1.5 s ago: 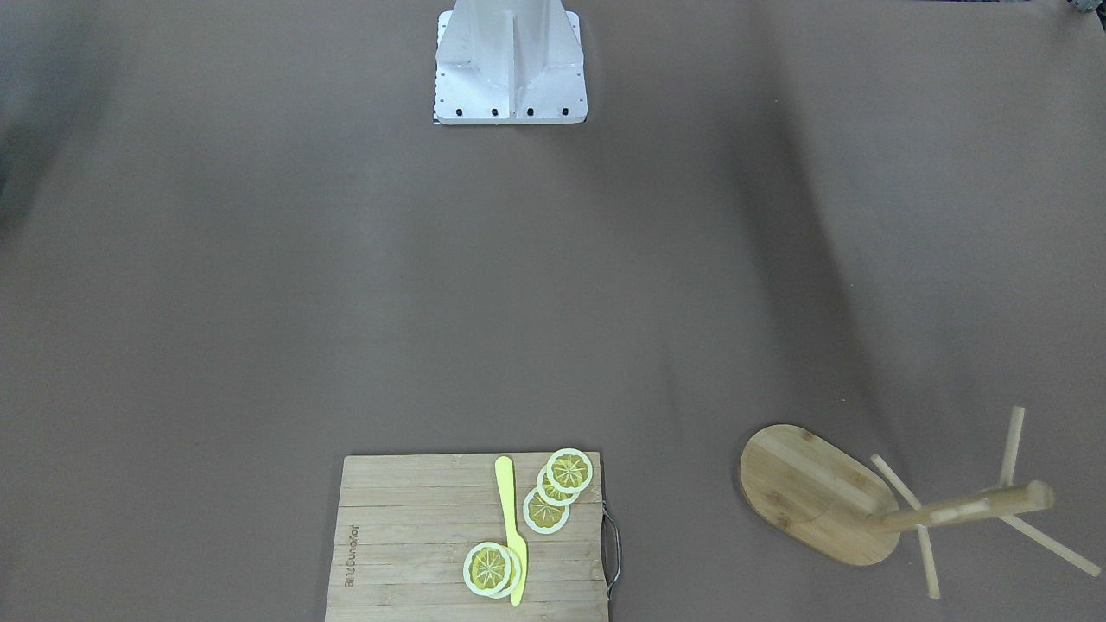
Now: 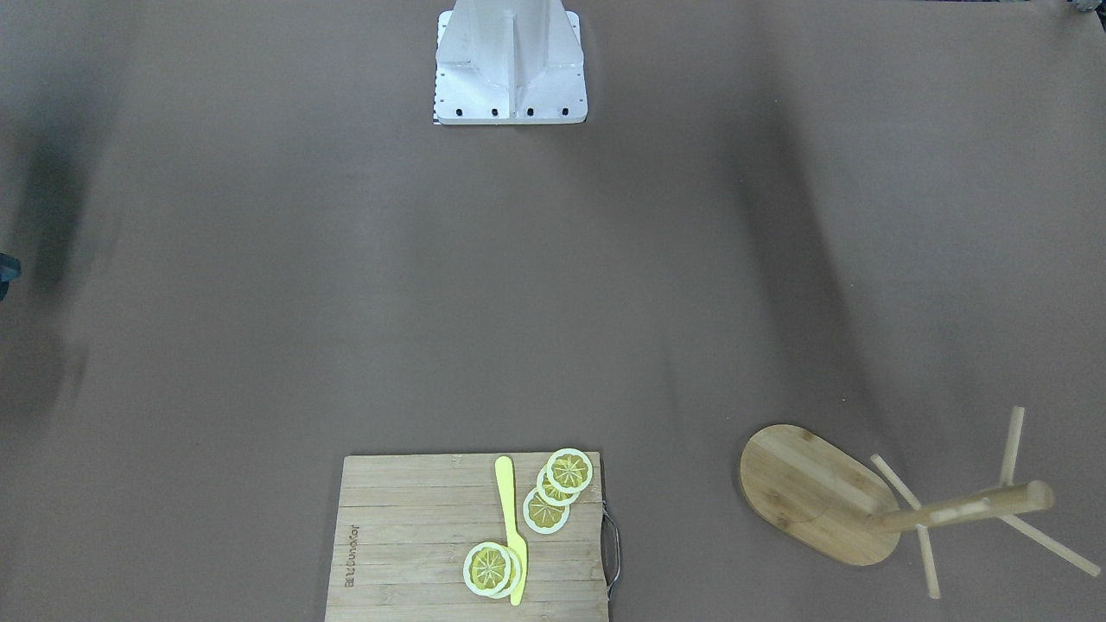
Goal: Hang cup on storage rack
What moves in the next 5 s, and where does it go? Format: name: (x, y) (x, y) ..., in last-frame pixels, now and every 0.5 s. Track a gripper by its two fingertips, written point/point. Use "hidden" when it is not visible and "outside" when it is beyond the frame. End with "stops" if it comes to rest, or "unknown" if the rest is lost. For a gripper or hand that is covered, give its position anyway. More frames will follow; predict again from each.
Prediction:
blue cup with yellow interior: (2, 275) (134, 287) (265, 300) (354, 305) (432, 308) (510, 310) (530, 310) (535, 308) (537, 311) stops
robot's right gripper: outside (12, 281)/(9, 281) (204, 295)/(201, 295) (350, 265)/(347, 264) (445, 271)/(443, 270) (489, 291)/(486, 290) (499, 290)/(496, 290) (504, 290)/(501, 289) (506, 288)/(504, 287) (511, 293)/(509, 292) (517, 288)/(514, 286)

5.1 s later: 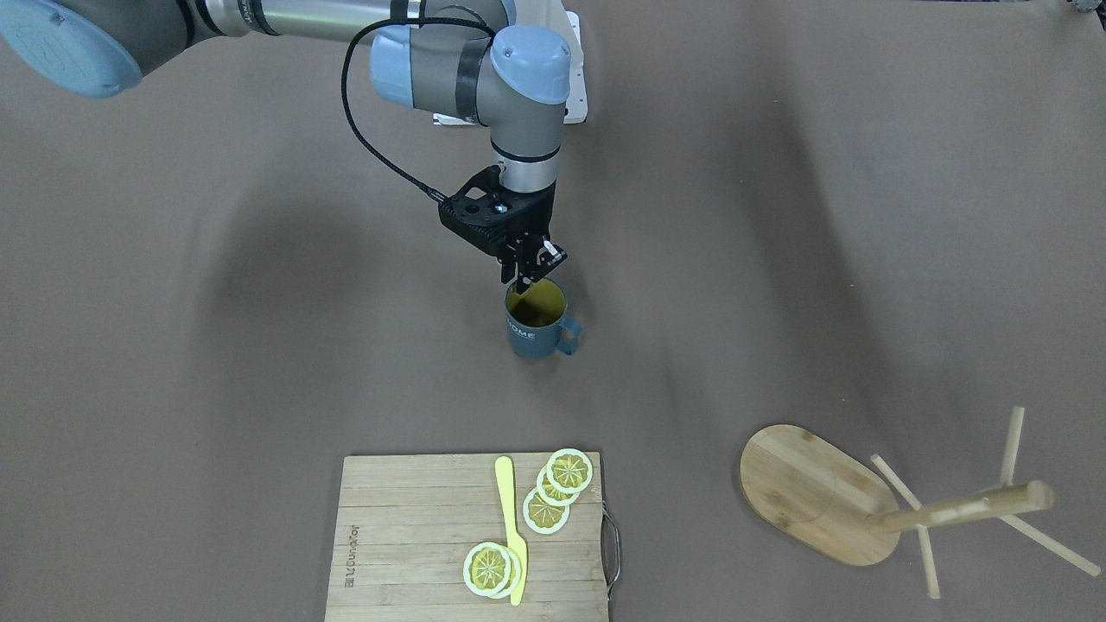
robot's left gripper: outside outside outside (1103, 283)/(1033, 229) (963, 326)/(905, 266) (807, 364)/(763, 308) (713, 394)/(672, 339) (650, 392)/(611, 340) (620, 375)/(579, 327) (619, 378)/(578, 334) (603, 378)/(568, 339)
robot's right gripper: (519, 289)/(512, 284) (533, 298)/(483, 273) (448, 320)/(384, 296) (302, 352)/(230, 336) (101, 371)/(17, 367) outside outside outside stops

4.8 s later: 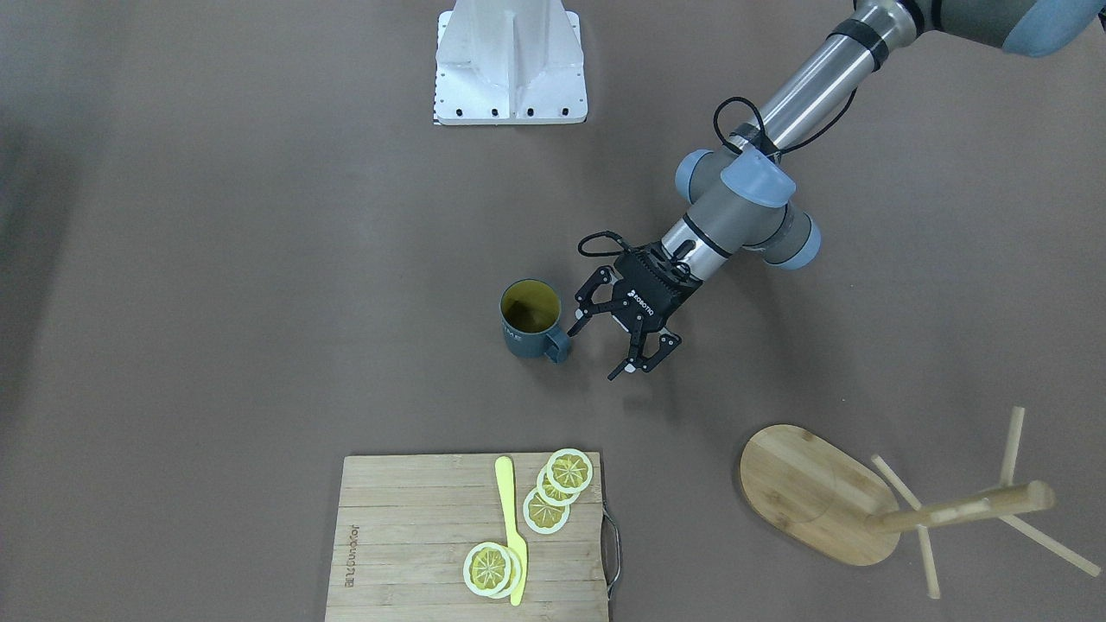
blue cup with yellow interior: (534, 320) (534, 320) (531, 318) (527, 316) (527, 316) (527, 316) (524, 314) (510, 305) (504, 307) (557, 319) (626, 353)
robot's left gripper: (609, 378)/(571, 337) (597, 379)/(565, 345) (583, 374)/(554, 341) (572, 367)/(551, 341) (566, 363)/(550, 343) (560, 362)/(546, 344) (553, 355)/(551, 352) (540, 345)/(538, 343) (536, 336)/(534, 334) (579, 327)/(577, 326) (618, 351)/(619, 351)

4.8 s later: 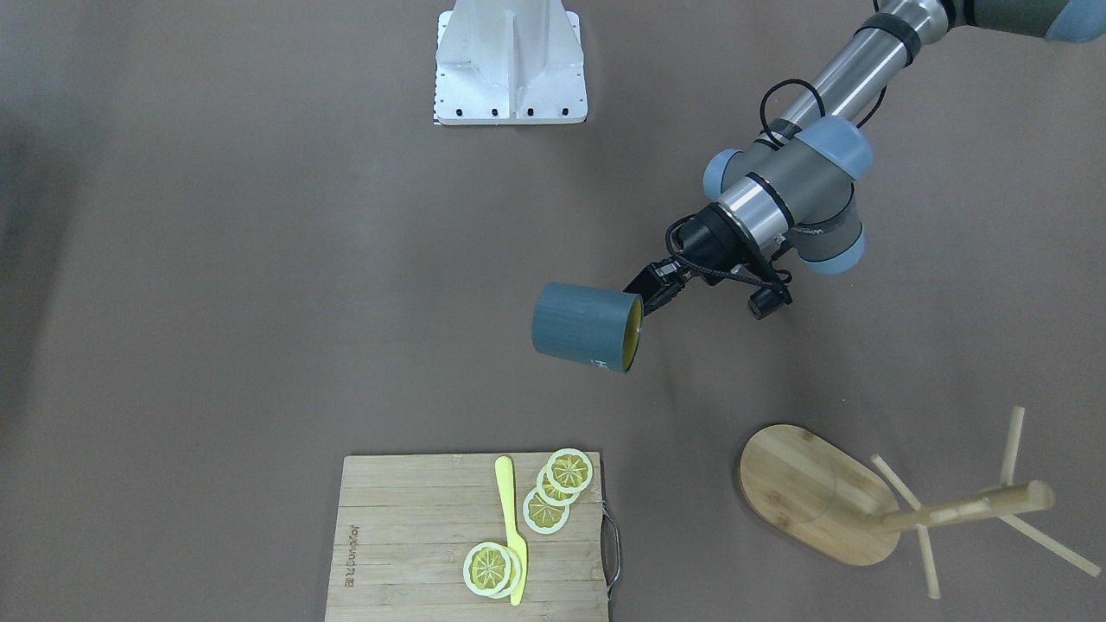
blue cup with yellow interior: (588, 327) (679, 390) (765, 446) (851, 501) (900, 528) (903, 519) (908, 510) (913, 505) (915, 505) (919, 505) (925, 507)
robot's left gripper: (603, 335)/(603, 334) (646, 376)/(648, 377) (727, 442)/(730, 443) (812, 494)/(815, 495) (839, 509)/(843, 511) (840, 499)/(844, 501) (844, 484)/(847, 486) (851, 480)/(854, 481) (853, 480)/(856, 482) stops

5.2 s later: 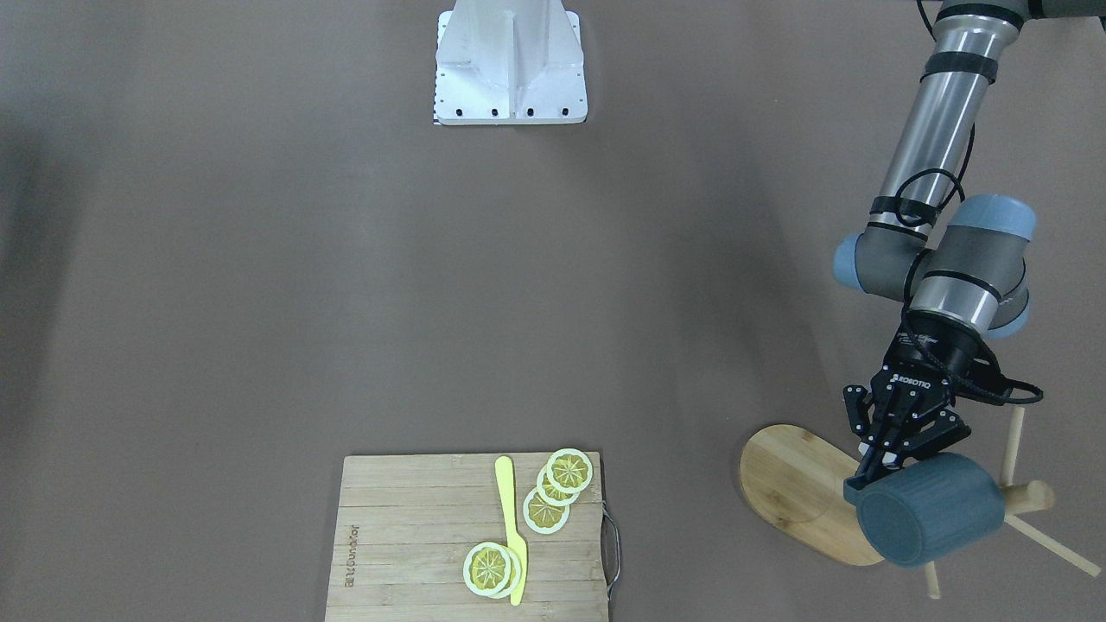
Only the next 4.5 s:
blue cup with yellow interior: (928, 508) (932, 518) (935, 529) (934, 530) (930, 523) stops
robot's left gripper: (864, 484)/(868, 485) (866, 485)/(870, 486) (843, 469)/(899, 491) (839, 448)/(915, 476) (852, 393)/(932, 413) (850, 327)/(926, 341) (903, 277)/(959, 272) (1027, 276)/(1033, 238) outside/(1061, 263) outside

